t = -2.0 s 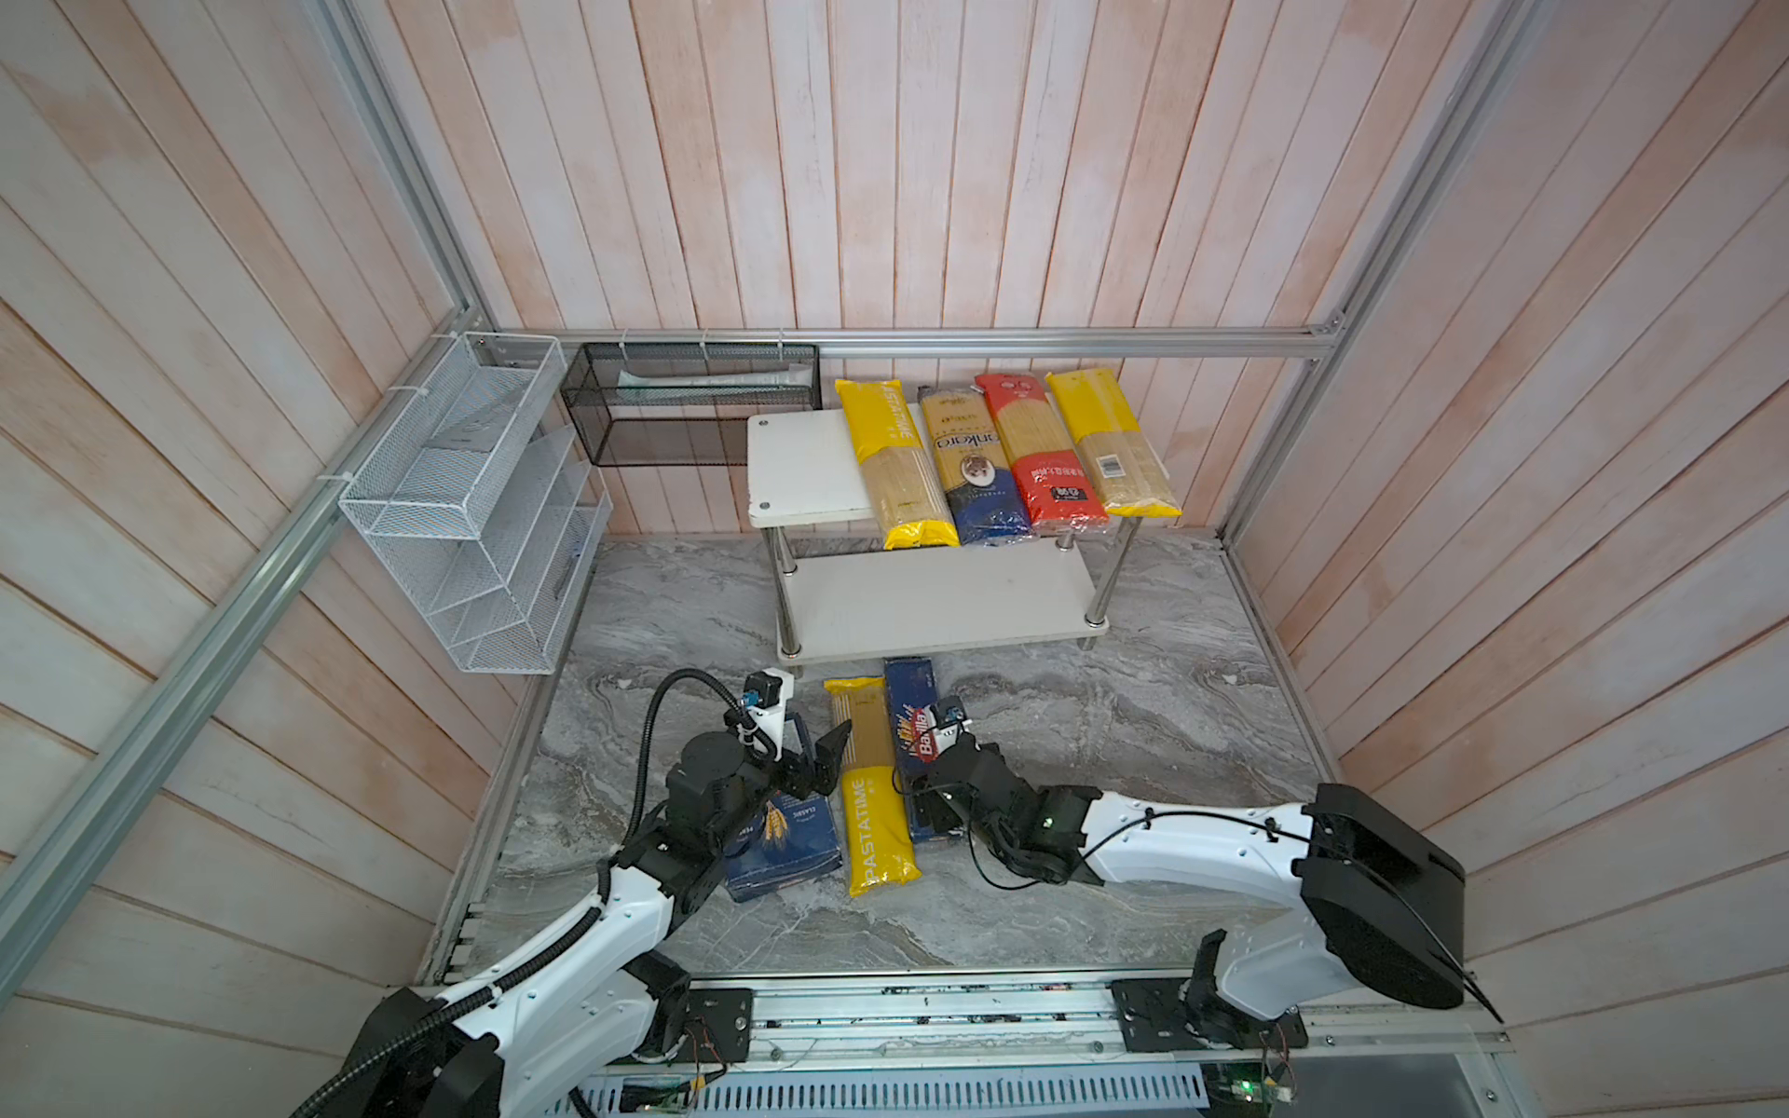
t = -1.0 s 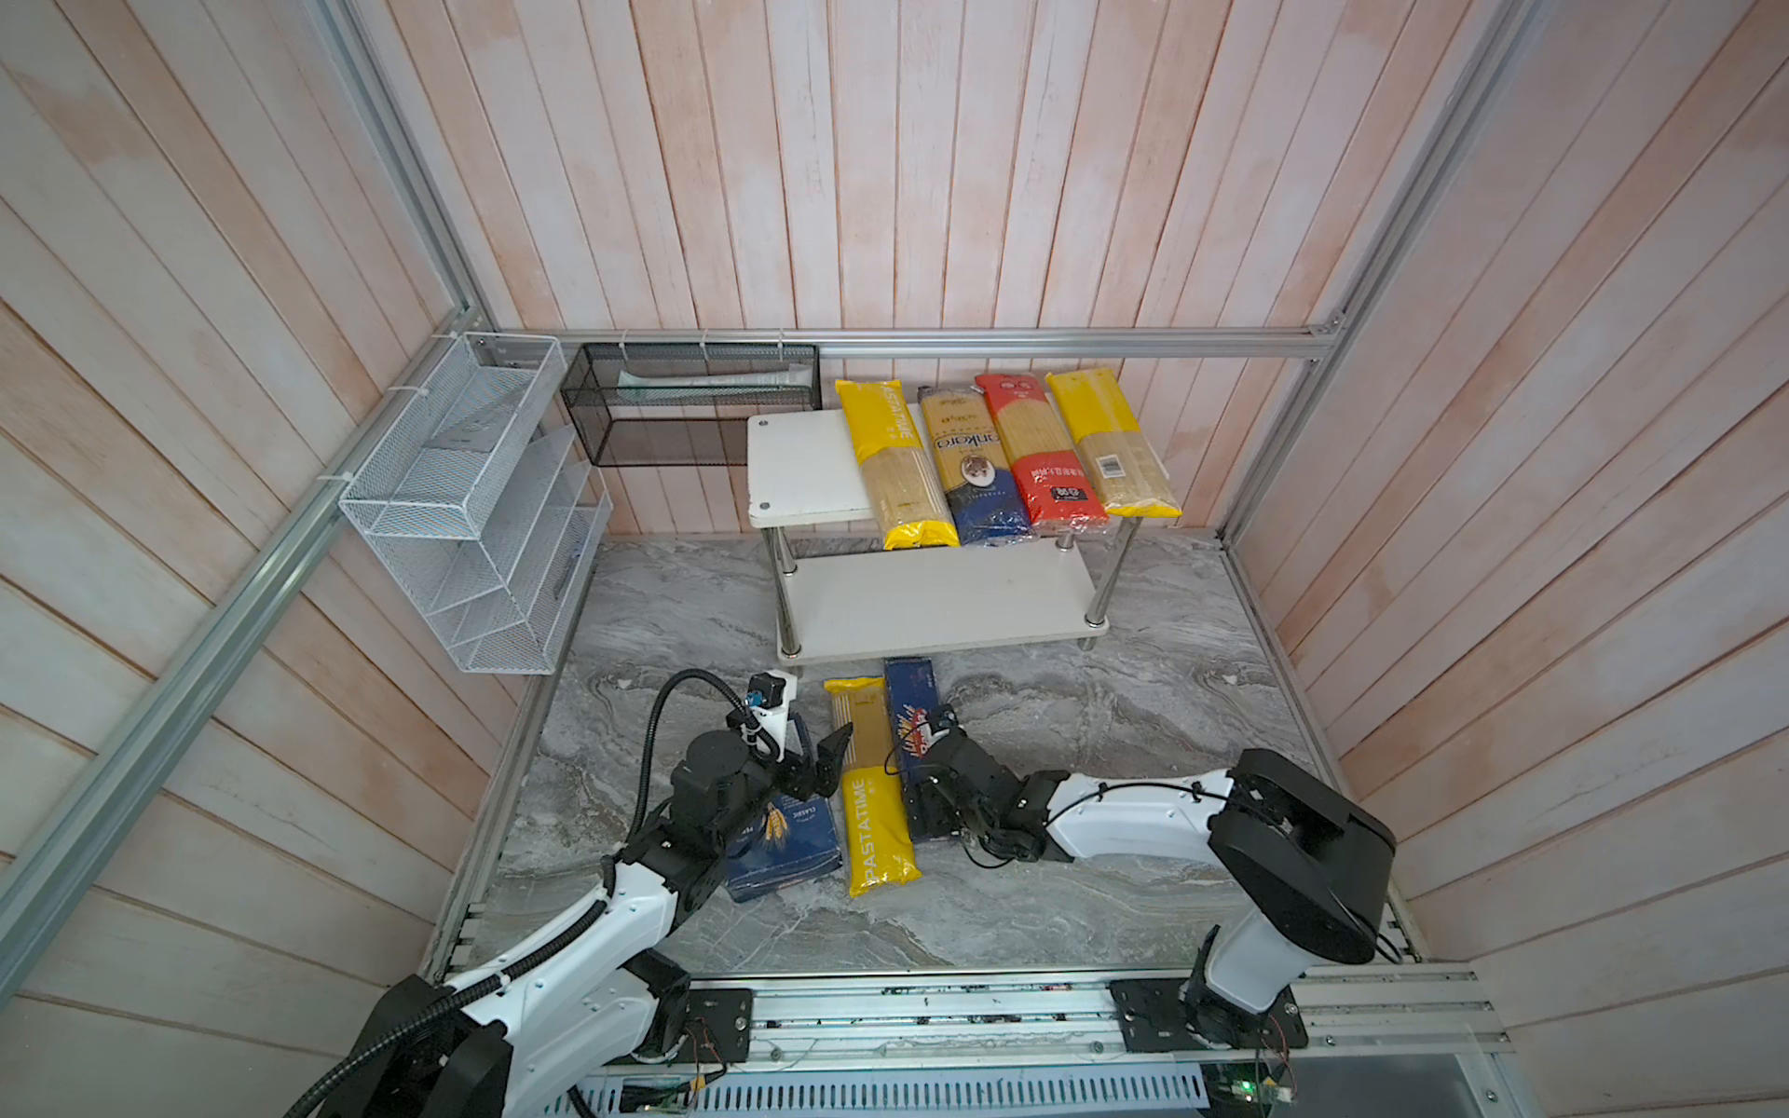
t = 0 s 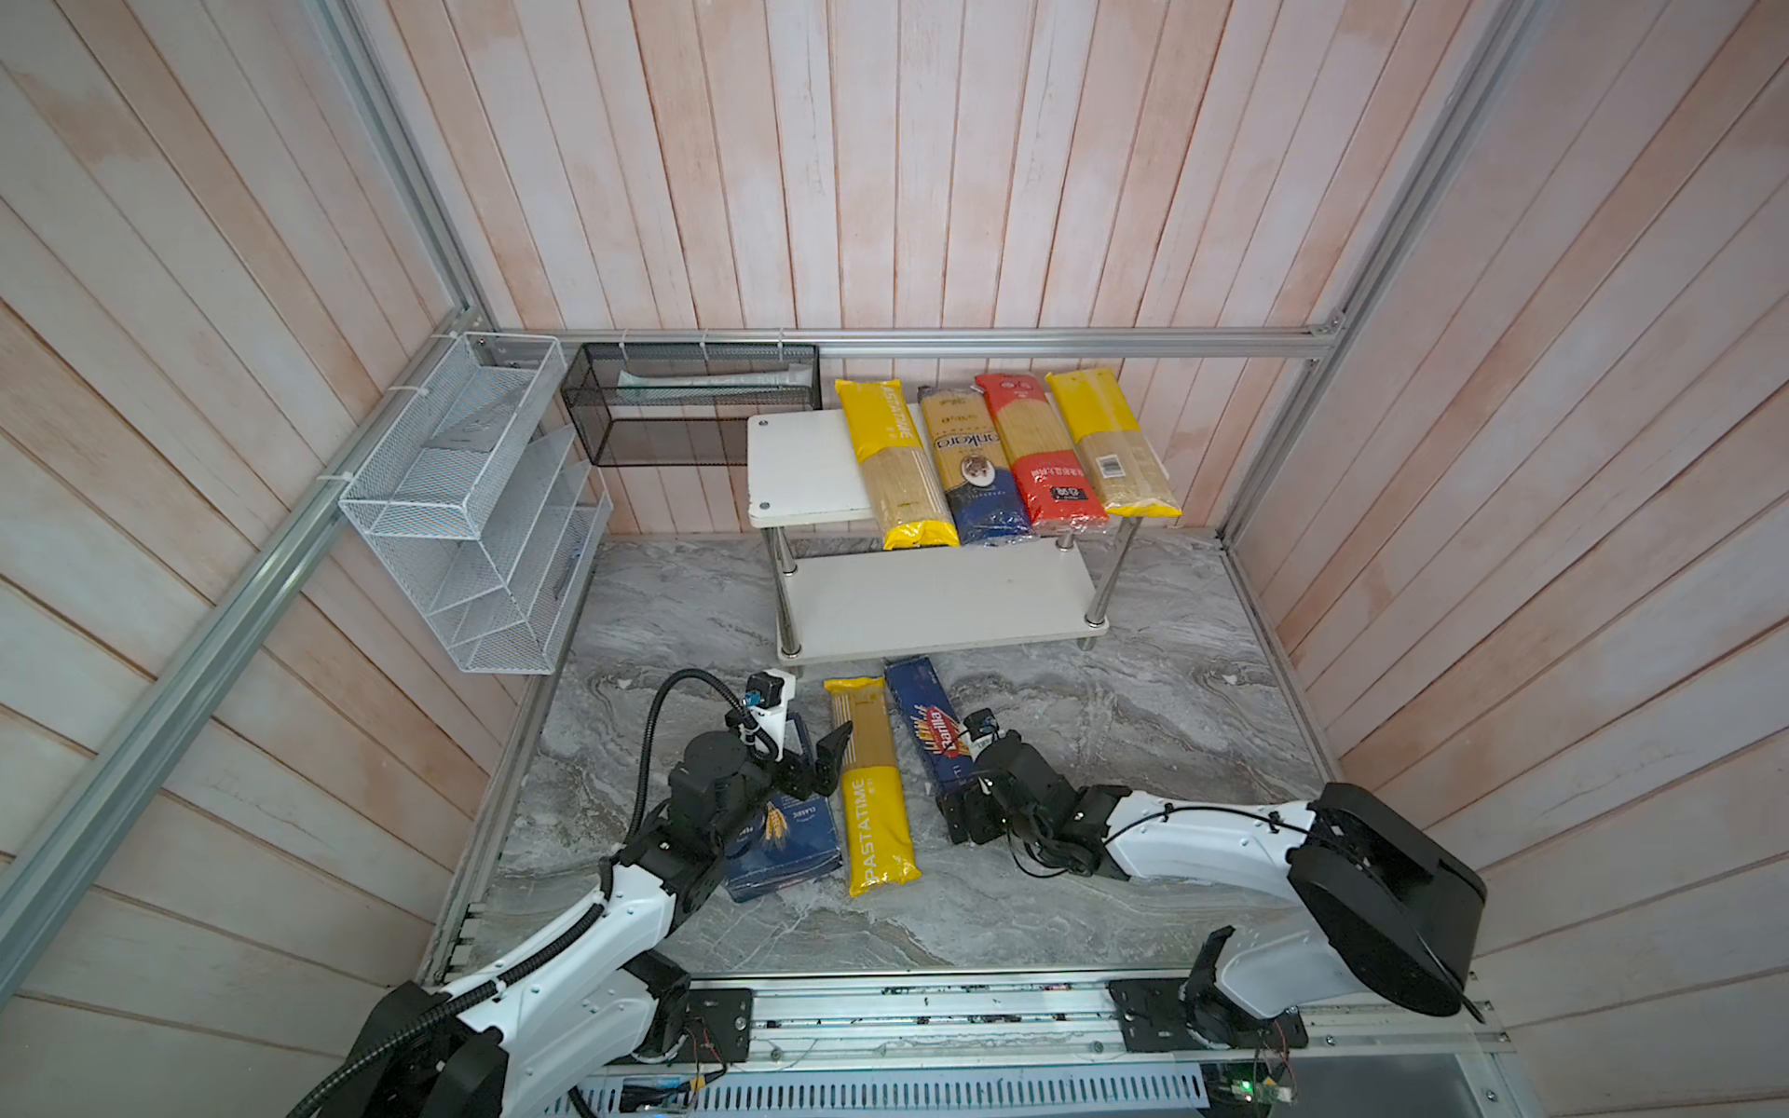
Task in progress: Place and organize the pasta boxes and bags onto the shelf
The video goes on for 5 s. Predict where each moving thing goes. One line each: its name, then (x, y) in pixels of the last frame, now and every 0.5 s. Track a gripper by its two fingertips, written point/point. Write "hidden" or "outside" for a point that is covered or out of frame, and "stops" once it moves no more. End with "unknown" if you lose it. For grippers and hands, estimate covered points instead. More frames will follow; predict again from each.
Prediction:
narrow blue spaghetti box: (936, 743) (936, 743) (936, 743) (942, 743) (951, 762) (969, 761) (993, 734) (1029, 689) (1050, 634) (1052, 606) (1055, 591)
robot's right gripper: (939, 800)/(994, 776) (934, 802)/(988, 778) (934, 793)/(978, 774) (944, 792)/(975, 780) (955, 800)/(978, 790) (975, 804)/(996, 796) (1002, 779)/(1024, 772) (1027, 726)/(1050, 723) (1043, 669)/(1066, 669) (1050, 644)/(1072, 643) (1049, 620)/(1070, 620)

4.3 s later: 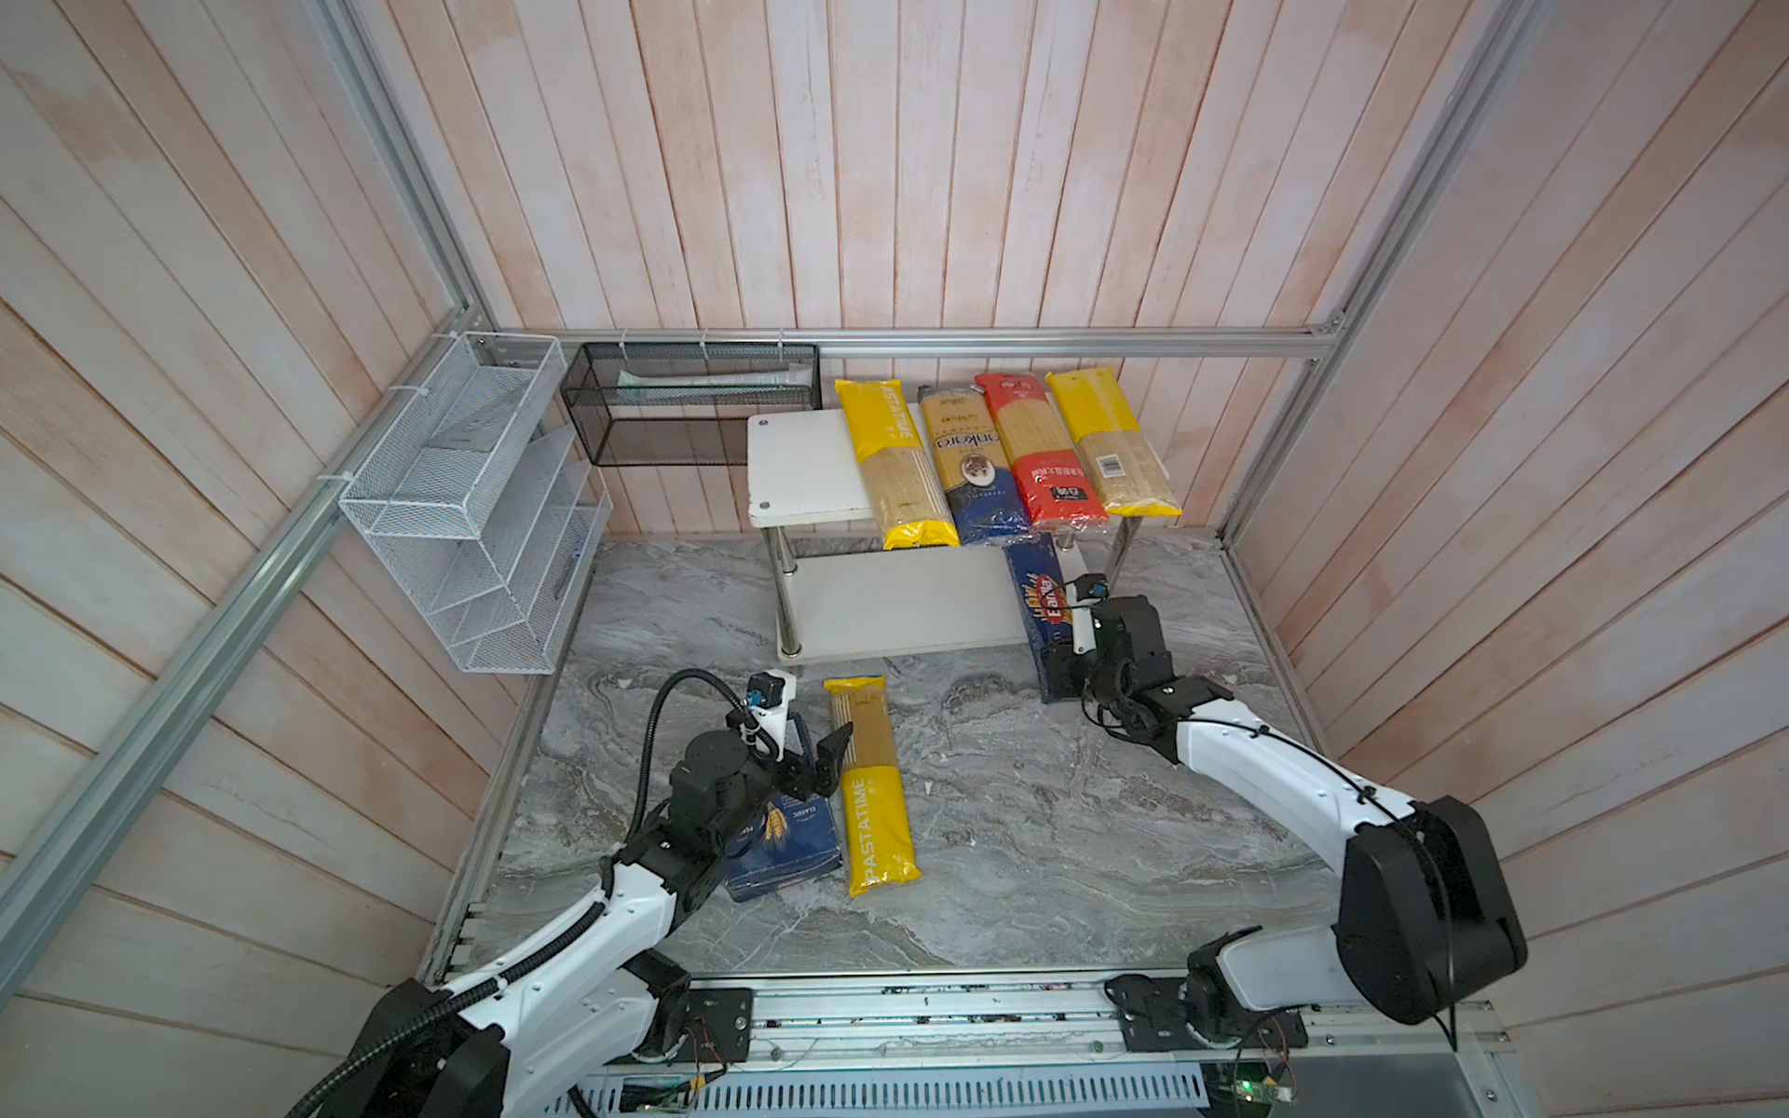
robot's left gripper: (787, 703)/(850, 727) (786, 704)/(849, 728) (786, 706)/(849, 729) (786, 707)/(849, 730) (787, 709)/(850, 732) (785, 704)/(848, 727) (765, 695)/(832, 713) (749, 697)/(819, 709) (726, 701)/(796, 704) stops
robot's right gripper: (1043, 651)/(1065, 649) (1051, 630)/(1072, 630) (1046, 610)/(1067, 609) (1046, 608)/(1074, 608) (1052, 589)/(1091, 590) (1019, 660)/(1058, 654) (965, 715)/(1009, 704) (880, 761)/(928, 736) (853, 776)/(902, 746) (845, 795)/(895, 762) (856, 793)/(907, 761)

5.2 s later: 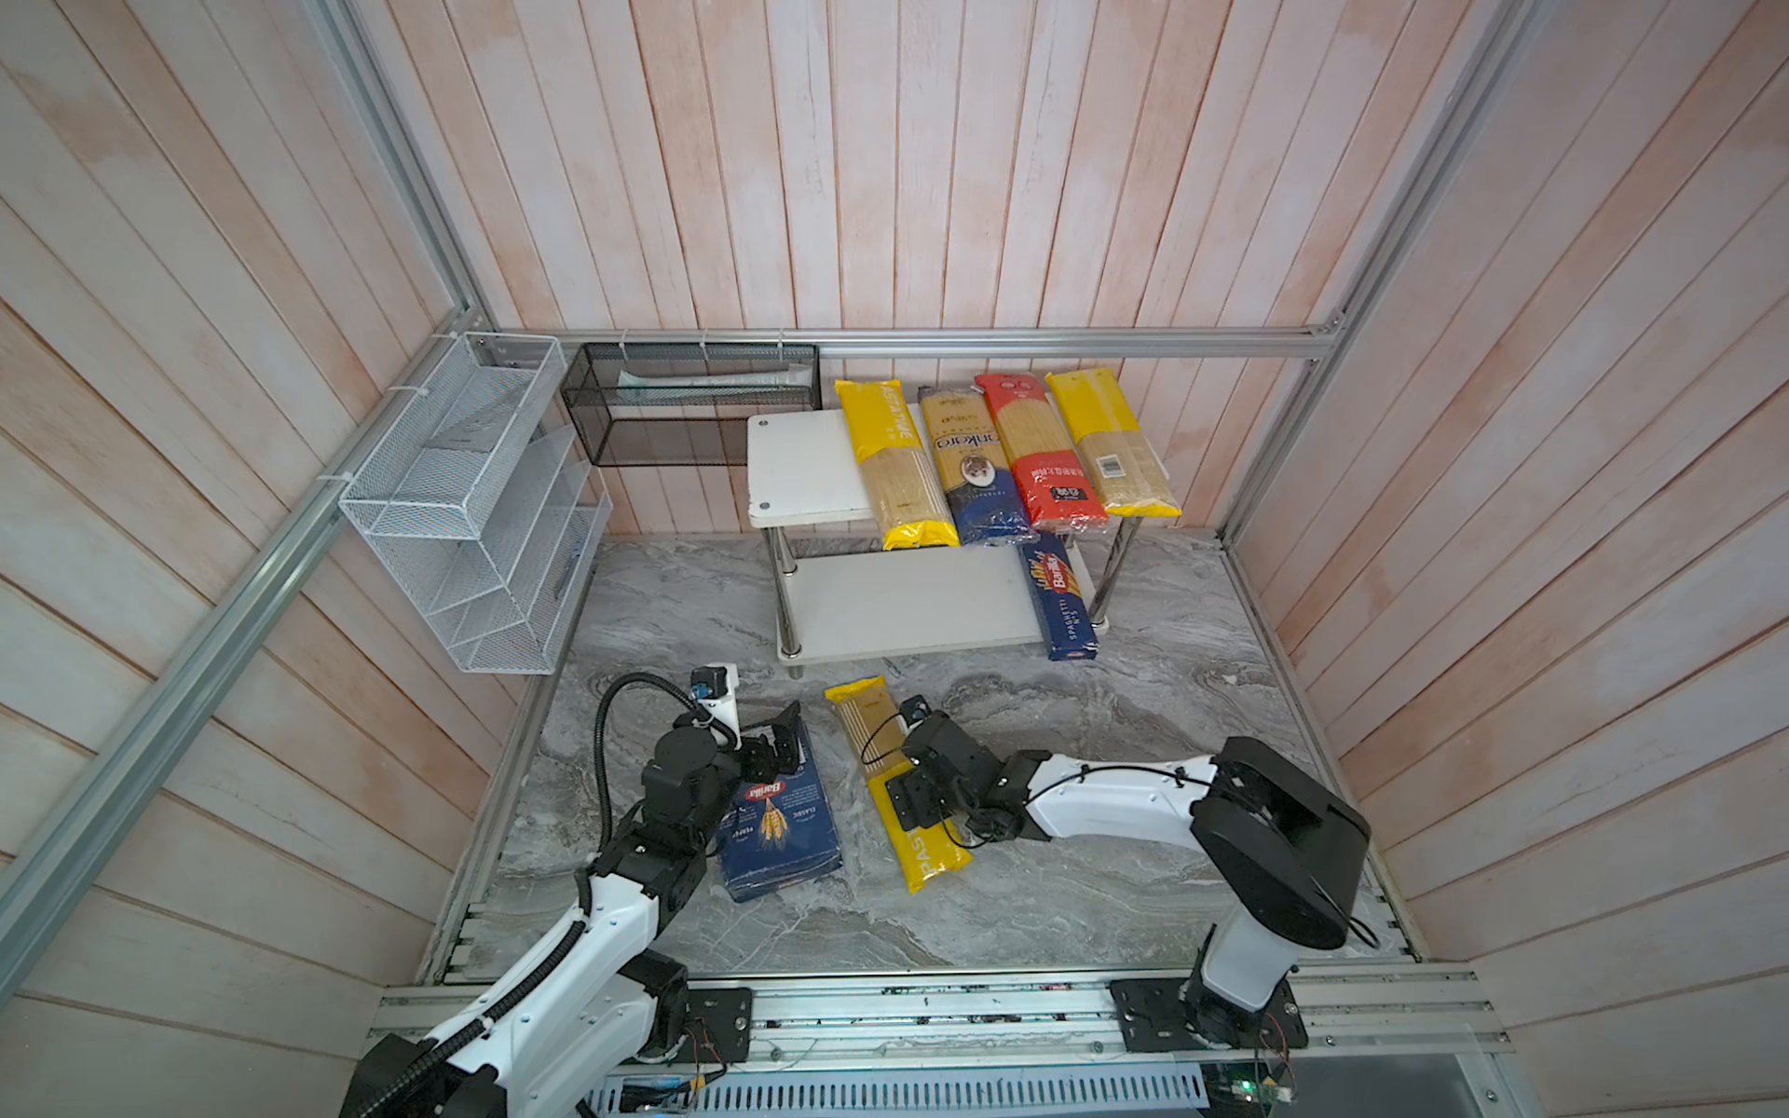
yellow spaghetti bag: (897, 783) (911, 780) (911, 780) (912, 778) (914, 775) (936, 779) (957, 749) (997, 694) (1012, 643) (1009, 612) (1006, 590)
robot's right gripper: (891, 792)/(944, 764) (893, 805)/(943, 768) (900, 818)/(948, 781) (901, 810)/(941, 779) (910, 798)/(931, 783) (936, 798)/(951, 789) (961, 772)/(976, 765) (999, 710)/(1015, 708) (1005, 666)/(1020, 665) (999, 632)/(1014, 632) (994, 611)/(1008, 611)

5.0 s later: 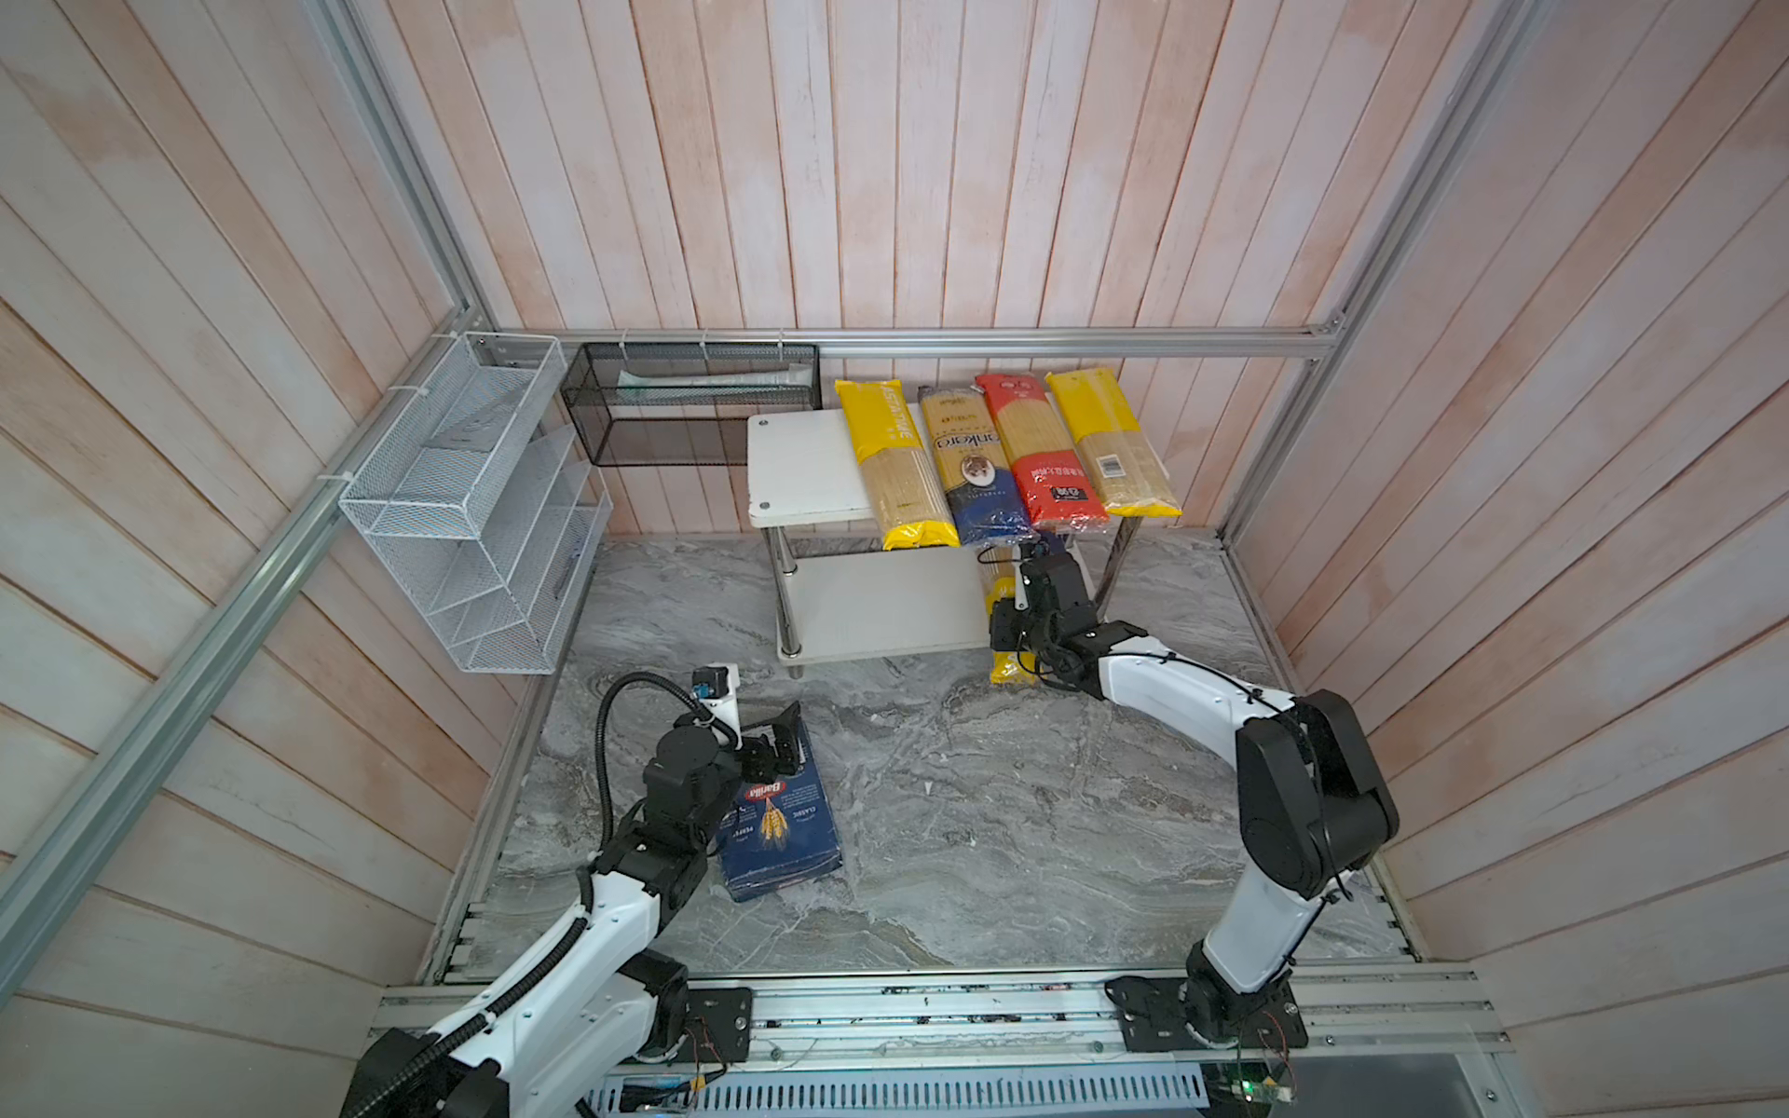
wide blue pasta box: (774, 808) (774, 808) (774, 808) (774, 808) (774, 808) (774, 808) (774, 808) (799, 797) (866, 766) (898, 746) (900, 746)
robot's left gripper: (728, 702)/(797, 707) (728, 704)/(796, 708) (729, 704)/(797, 708) (729, 704)/(797, 708) (723, 702)/(792, 702) (686, 754)/(753, 725) (684, 804)/(749, 767) (733, 818)/(796, 788) (854, 800)/(923, 795) (766, 736)/(835, 726) (782, 711)/(847, 711)
robot's right gripper: (994, 611)/(1008, 611) (996, 614)/(1010, 615) (987, 585)/(1022, 586) (989, 628)/(1026, 625) (970, 748)/(1004, 739) (965, 763)/(997, 750) (951, 777)/(982, 763) (961, 764)/(991, 749) (976, 766)/(1008, 753) (986, 792)/(1014, 785) (972, 798)/(997, 794)

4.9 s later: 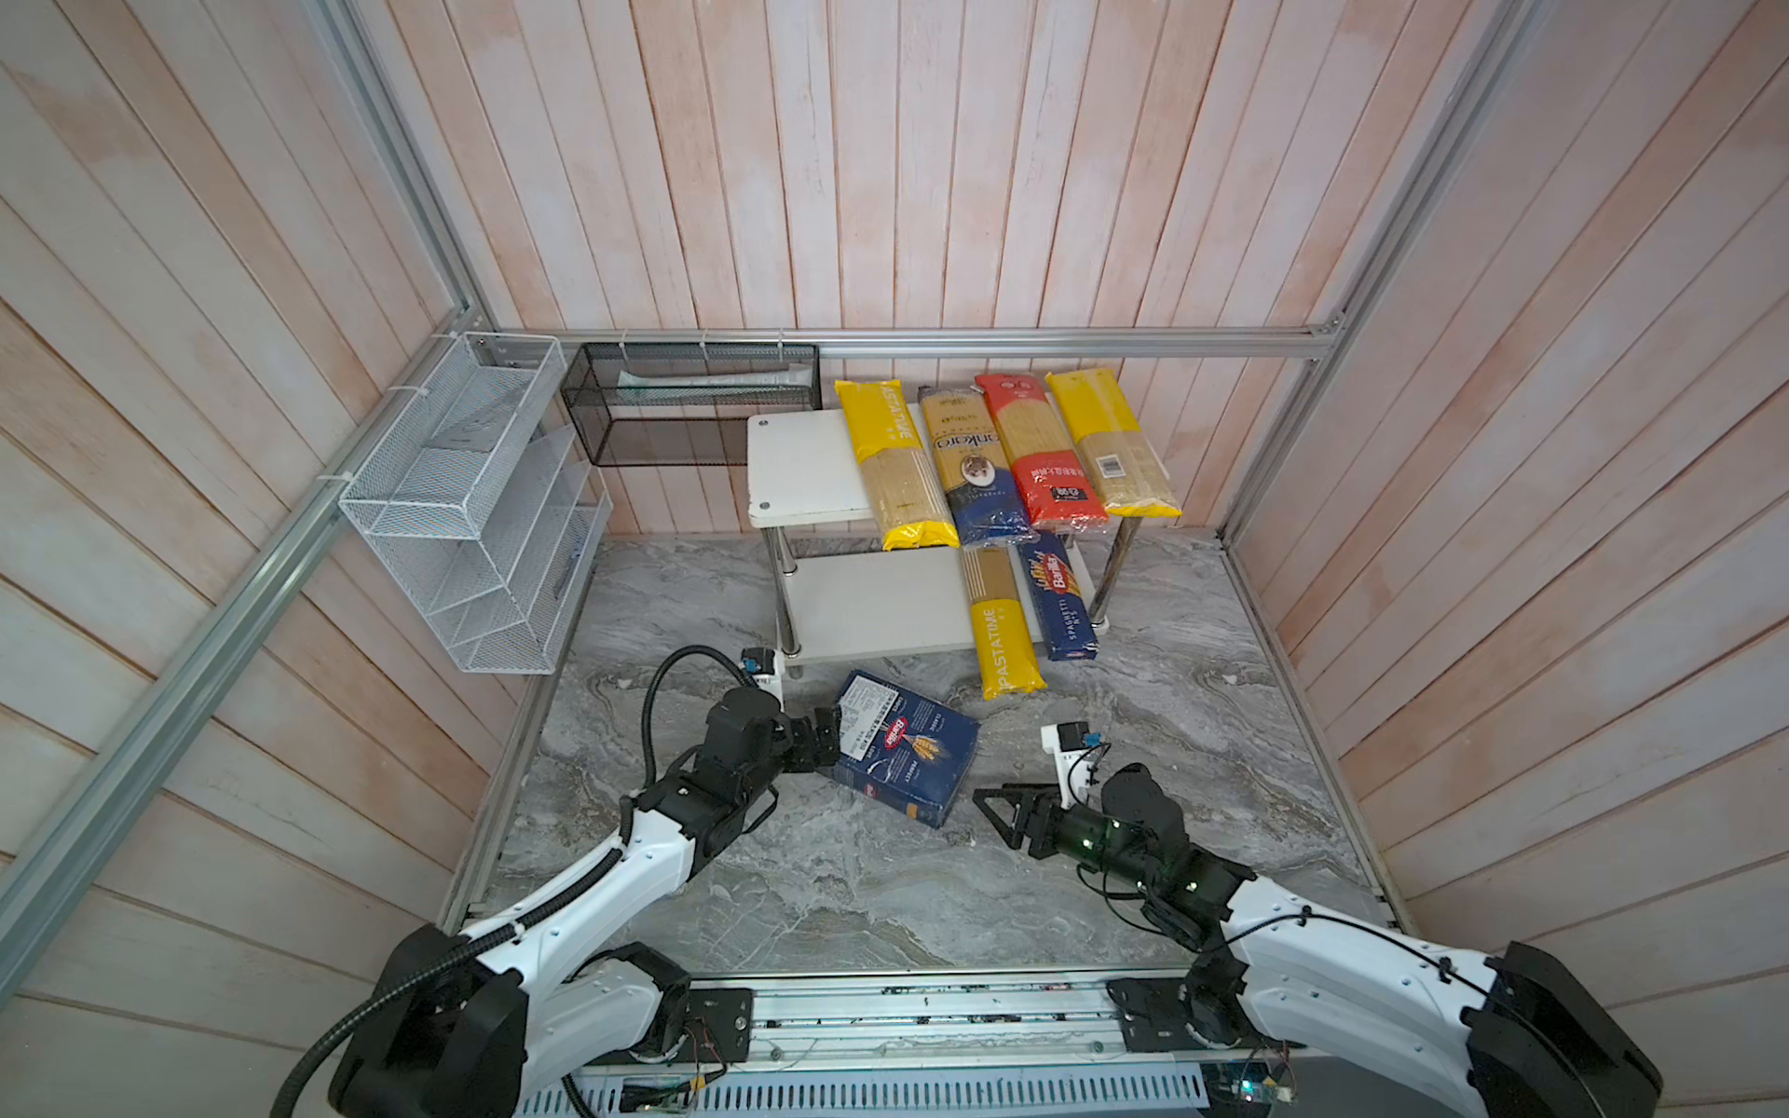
wide blue pasta box: (900, 746) (900, 746) (897, 745) (892, 742) (881, 735) (878, 735) (881, 735) (885, 733) (889, 726) (892, 708) (889, 687)
robot's left gripper: (773, 713)/(839, 711) (809, 708)/(869, 716) (823, 721)/(880, 731) (839, 723)/(893, 737) (821, 716)/(881, 727) (785, 716)/(848, 719) (808, 715)/(865, 723) (820, 722)/(876, 734) (834, 709)/(891, 725) (831, 695)/(890, 711) (830, 678)/(891, 694)
robot's right gripper: (976, 795)/(1001, 790) (955, 797)/(981, 793) (930, 788)/(956, 784) (920, 778)/(947, 776) (910, 750)/(935, 746) (912, 759)/(938, 754) (912, 766)/(940, 763) (911, 758)/(939, 756) (916, 745)/(946, 745) (913, 719)/(945, 718) (914, 687)/(948, 685)

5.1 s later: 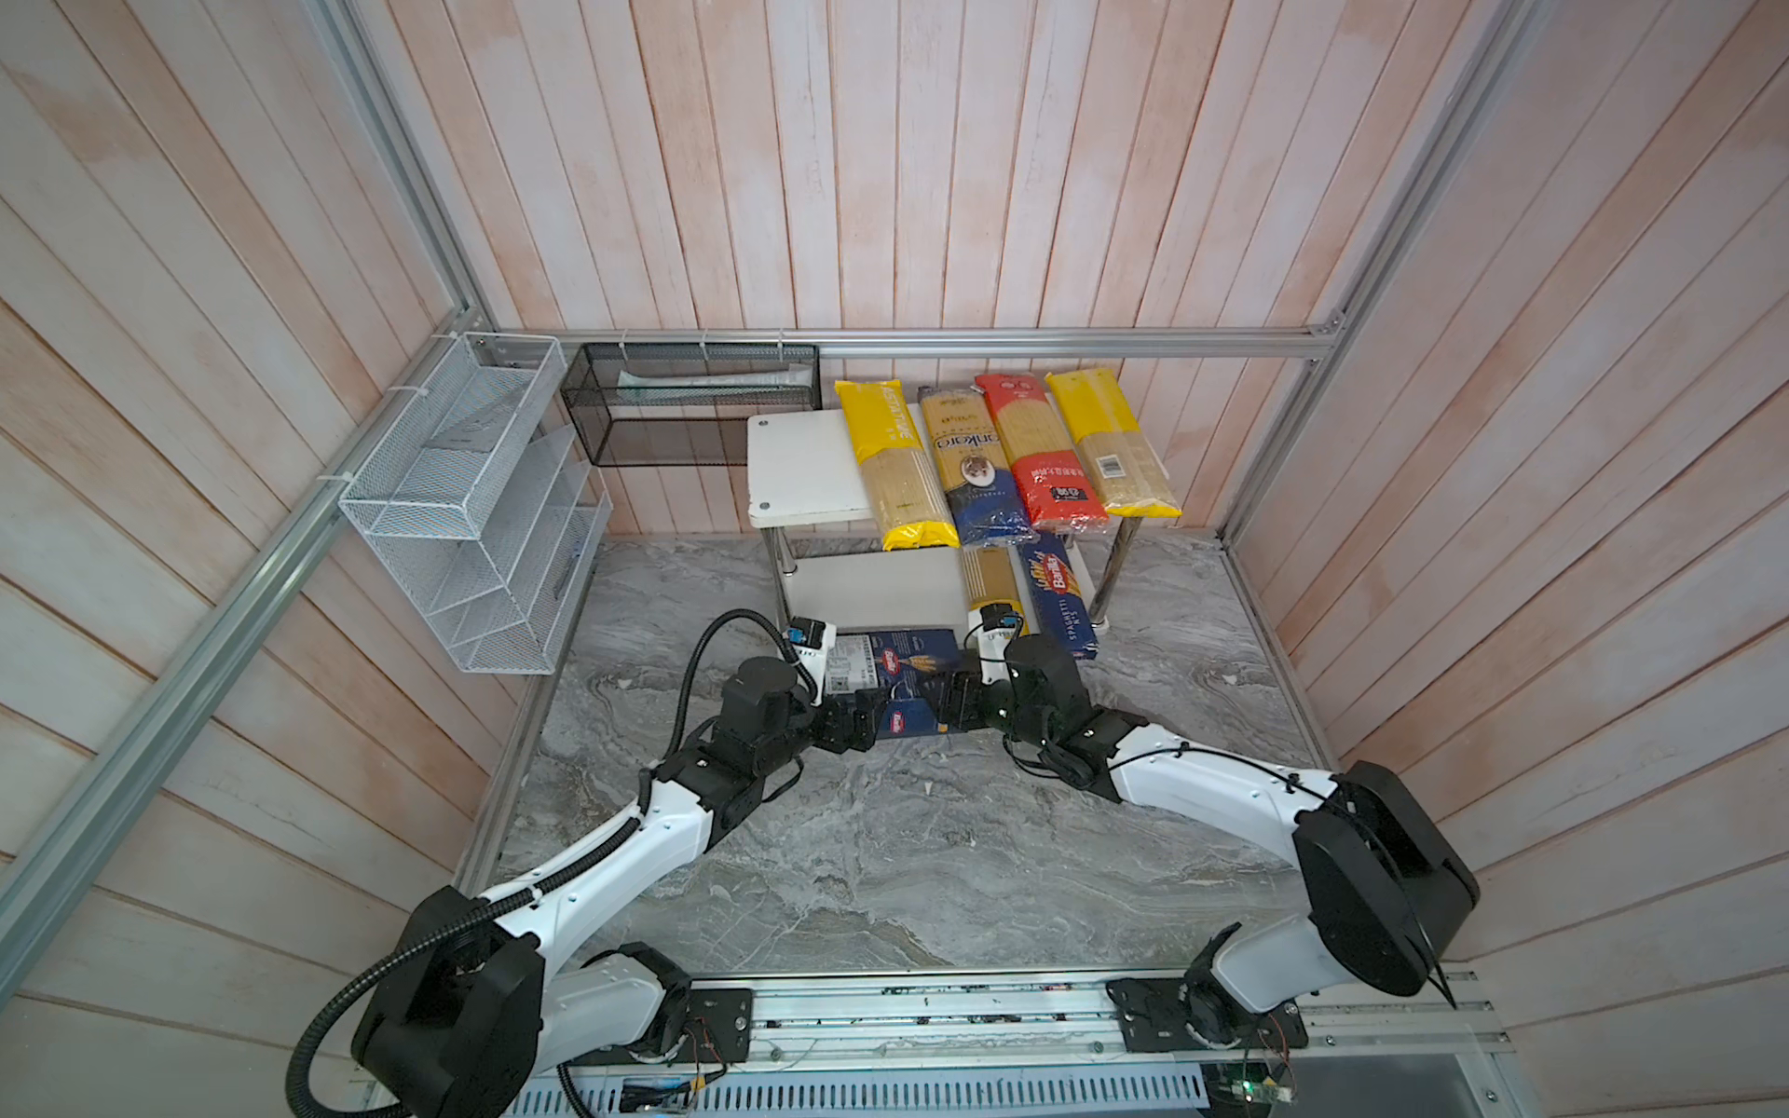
wide blue pasta box: (889, 685) (897, 654) (897, 639) (897, 614) (897, 615) (892, 599) (884, 588) stops
robot's left gripper: (830, 679)/(891, 695) (836, 671)/(898, 688) (839, 652)/(902, 671) (836, 623)/(900, 646) (841, 612)/(903, 639) (838, 597)/(899, 620) (818, 586)/(881, 605) (792, 601)/(859, 613) (688, 676)/(765, 671) (632, 707)/(702, 694) (657, 682)/(725, 678)
robot's right gripper: (915, 681)/(948, 679) (917, 622)/(951, 618) (916, 600)/(949, 593) (918, 590)/(951, 582) (918, 606)/(952, 599) (915, 595)/(947, 590) (917, 593)/(949, 588) (963, 614)/(996, 610) (1059, 648)/(1102, 648) (1139, 707)/(1209, 719) (1150, 675)/(1220, 687)

